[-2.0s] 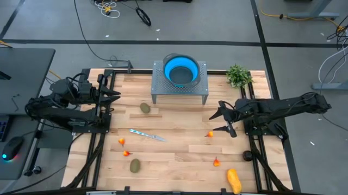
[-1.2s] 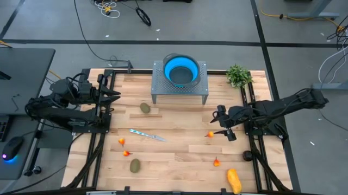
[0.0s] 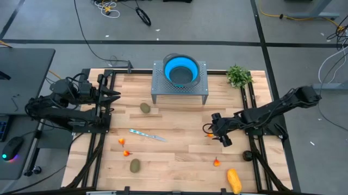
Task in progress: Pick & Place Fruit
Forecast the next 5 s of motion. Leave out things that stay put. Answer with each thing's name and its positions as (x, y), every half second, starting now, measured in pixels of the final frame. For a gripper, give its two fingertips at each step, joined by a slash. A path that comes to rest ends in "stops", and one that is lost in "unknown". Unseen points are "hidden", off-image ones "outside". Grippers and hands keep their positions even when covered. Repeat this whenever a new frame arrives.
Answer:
small orange-red pear: (210, 134) (210, 134) (210, 134) (210, 134) (210, 134) (210, 134) (210, 134) (208, 132) (206, 131) (202, 131) (201, 125)
robot's right gripper: (212, 139)/(209, 129) (211, 139)/(208, 129) (211, 139)/(208, 130) (211, 139)/(208, 131) (211, 138)/(208, 132) (211, 137)/(209, 132) (211, 137)/(209, 132) (208, 136)/(206, 131) (205, 135)/(203, 130) (202, 134)/(200, 128) (201, 129)/(199, 123)

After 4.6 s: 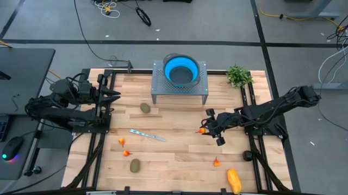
small orange-red pear: (202, 131) (201, 123) (200, 117) (199, 107) (199, 94) (200, 87) (201, 79) (200, 78) (198, 77) (194, 73) (191, 70)
robot's right gripper: (202, 134)/(200, 128) (201, 126)/(199, 120) (200, 121)/(199, 115) (198, 110)/(198, 104) (198, 98)/(199, 93) (199, 91)/(200, 85) (200, 81)/(202, 76) (199, 82)/(201, 76) (197, 80)/(199, 75) (193, 77)/(195, 71) (189, 73)/(191, 68)

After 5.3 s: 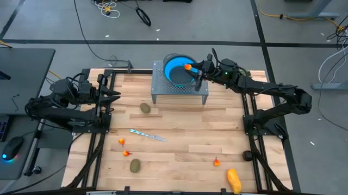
small orange-red pear: (188, 67) (186, 62) (182, 59) (180, 65) (180, 65) (181, 67) stops
robot's right gripper: (186, 70)/(188, 65) (184, 64)/(187, 59) (180, 62)/(183, 57) (178, 68)/(181, 64) (178, 69)/(181, 64) (178, 71)/(182, 63) (183, 65)/(188, 57) (187, 72)/(191, 63) (189, 87)/(191, 79) (196, 107)/(195, 99) (202, 128)/(199, 120)

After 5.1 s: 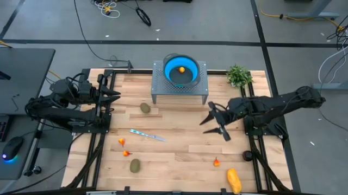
robot's right gripper: (204, 132)/(200, 125) (214, 152)/(208, 144) (224, 164)/(217, 156) (237, 176)/(229, 170) (232, 177)/(222, 170) (228, 171)/(218, 164) (228, 169)/(218, 162) (226, 170)/(216, 164) (220, 166)/(211, 159) (219, 166)/(210, 159) (217, 168)/(208, 162)

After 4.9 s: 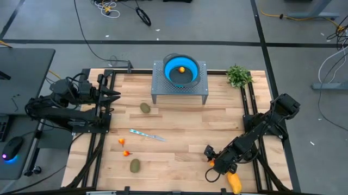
small orange-red pear: (213, 163) (213, 162) (213, 163) (213, 163) (213, 163) (213, 162) (208, 161) (203, 160) (196, 130) (195, 117) (193, 101)
robot's right gripper: (217, 168)/(208, 162) (215, 167)/(208, 161) (214, 166)/(209, 162) (214, 165)/(210, 162) (215, 166)/(211, 163) (215, 166)/(210, 163) (210, 169)/(206, 164) (204, 163)/(200, 157) (195, 134)/(193, 128) (195, 119)/(194, 113) (192, 104)/(192, 99)

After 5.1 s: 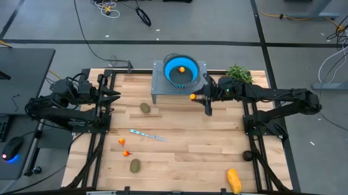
small orange-red pear: (193, 97) (194, 83) (190, 72) (183, 67) (180, 70) (178, 75) (176, 80) stops
robot's right gripper: (192, 100)/(192, 94) (193, 87)/(194, 82) (189, 72)/(191, 67) (181, 70)/(183, 65) (178, 71)/(180, 67) (178, 72)/(180, 67) (178, 75)/(181, 67) (181, 73)/(185, 65) (182, 84)/(184, 74) (183, 99)/(184, 88) (191, 124)/(188, 113)

